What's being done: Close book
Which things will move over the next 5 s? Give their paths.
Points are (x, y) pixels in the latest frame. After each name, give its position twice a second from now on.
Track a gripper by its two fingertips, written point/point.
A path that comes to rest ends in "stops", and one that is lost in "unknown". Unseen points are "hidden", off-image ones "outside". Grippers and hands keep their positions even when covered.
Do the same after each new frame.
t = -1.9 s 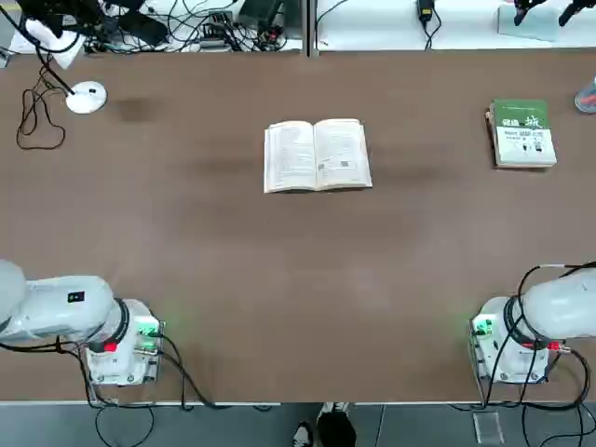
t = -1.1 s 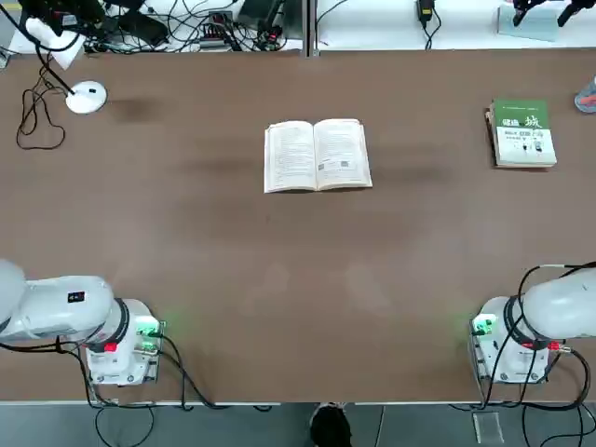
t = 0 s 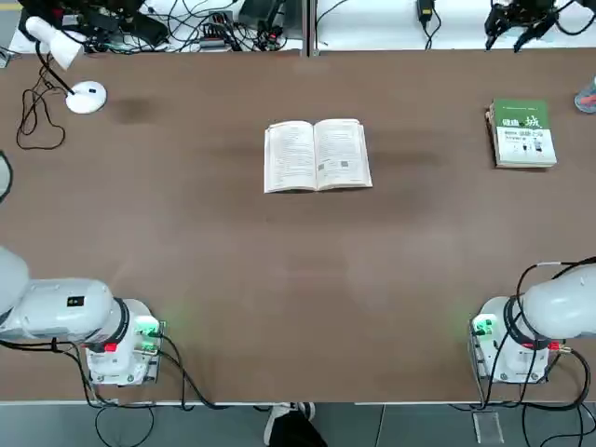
left gripper: (96, 31)/(140, 33) (126, 31)/(166, 34) (164, 38)/(200, 46) (196, 48)/(227, 58) (217, 61)/(245, 72) (225, 70)/(252, 81) (229, 79)/(254, 90) (236, 88)/(260, 98) (244, 96)/(267, 106) stops
right gripper: (488, 49)/(516, 51) (481, 58)/(488, 60) (458, 66)/(463, 69) (438, 78)/(441, 81) (420, 92)/(422, 96) (407, 99)/(409, 102) (393, 104)/(395, 108) (384, 111)/(386, 115) (376, 119)/(379, 123) (370, 128)/(372, 131) (361, 130)/(363, 134)

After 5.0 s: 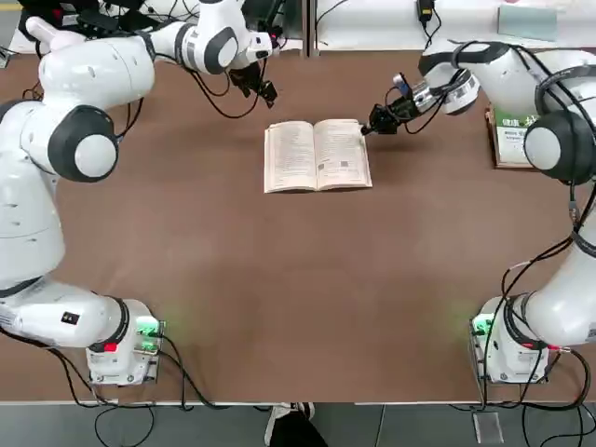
left gripper: (247, 97)/(270, 108) (248, 99)/(271, 110) (249, 100)/(272, 111) (250, 101)/(272, 112) (251, 103)/(274, 113) (254, 105)/(275, 115) (256, 106)/(277, 117) (258, 106)/(279, 117) (262, 103)/(280, 114) (266, 99)/(282, 111) (272, 100)/(286, 109)
right gripper: (361, 130)/(363, 134) (360, 134)/(362, 138) (358, 137)/(359, 140) (355, 139)/(357, 142) (355, 141)/(357, 144) (355, 143)/(357, 146) stops

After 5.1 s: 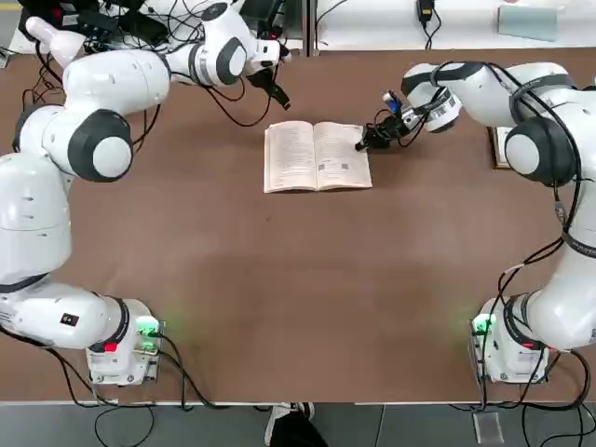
left gripper: (274, 101)/(287, 109) (277, 106)/(287, 112) (278, 108)/(287, 112) (282, 110)/(291, 112) (286, 114)/(296, 115) (288, 119)/(299, 119) (288, 122)/(300, 122) (288, 126)/(301, 125) (287, 128)/(301, 126) (285, 129)/(301, 127) (282, 132)/(300, 128)

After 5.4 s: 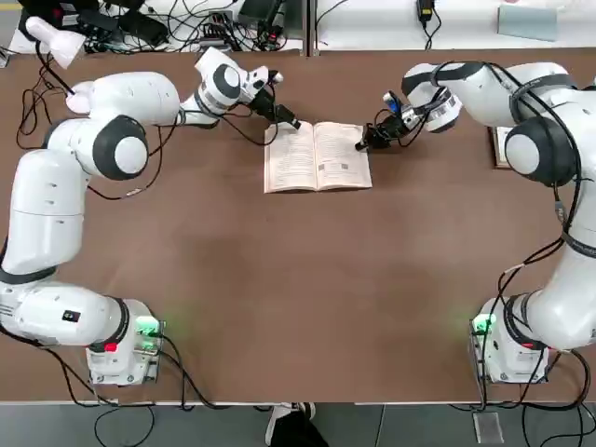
left gripper: (279, 133)/(299, 129) (276, 134)/(296, 129) (274, 135)/(295, 129) (274, 134)/(296, 128) (276, 132)/(298, 125) (278, 128)/(301, 121) (279, 125)/(303, 116) (279, 122)/(302, 113) (278, 119)/(302, 109) (279, 115)/(305, 103) (284, 113)/(309, 100)

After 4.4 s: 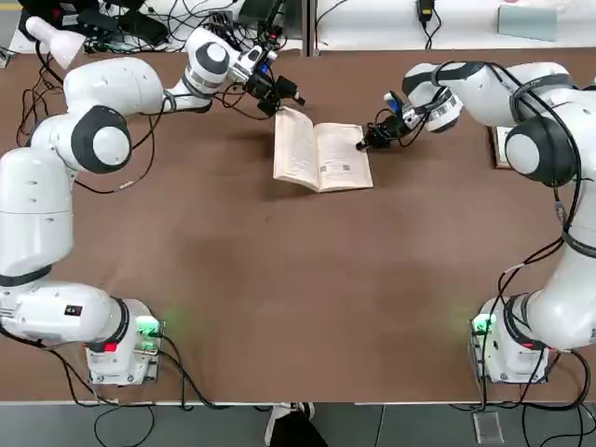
white paperback book: (321, 152) (324, 151) (325, 150) (329, 149) (333, 148) (337, 147) (340, 150) (342, 152) stops
left gripper: (278, 115)/(304, 104) (283, 113)/(308, 100) (286, 114)/(311, 100) (292, 115)/(316, 101) (298, 117)/(322, 102) (304, 118)/(327, 103) (304, 114)/(327, 100) (305, 110)/(328, 96) (296, 97)/(320, 87) (273, 71)/(300, 70) (248, 54)/(278, 58)
right gripper: (356, 146)/(359, 150) (356, 146)/(359, 150) (356, 146)/(359, 150) (356, 146)/(359, 150) (356, 146)/(359, 150) (357, 146)/(359, 150) (361, 144)/(362, 148) (365, 142)/(366, 146) (373, 138)/(375, 142) (389, 131)/(391, 135) (404, 123)/(411, 127)

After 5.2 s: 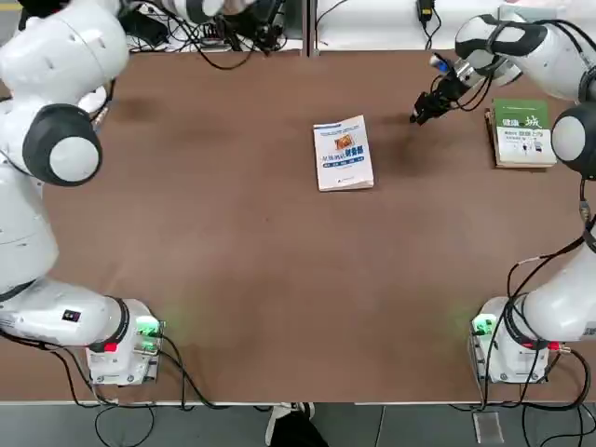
left gripper: (238, 49)/(268, 54) (194, 27)/(230, 32) (144, 20)/(182, 25) (122, 27)/(162, 31) (108, 33)/(149, 38) (88, 49)/(129, 52) (72, 61)/(113, 63) (69, 57)/(110, 59) (68, 54)/(110, 56) stops
right gripper: (411, 120)/(420, 124) (428, 101)/(450, 100) (443, 88)/(468, 84) (463, 75)/(495, 71) (479, 57)/(513, 54) (503, 43)/(543, 41) (522, 29)/(567, 27) (518, 13)/(565, 11) (517, 16)/(564, 14) (516, 21)/(562, 20) (515, 24)/(561, 22)

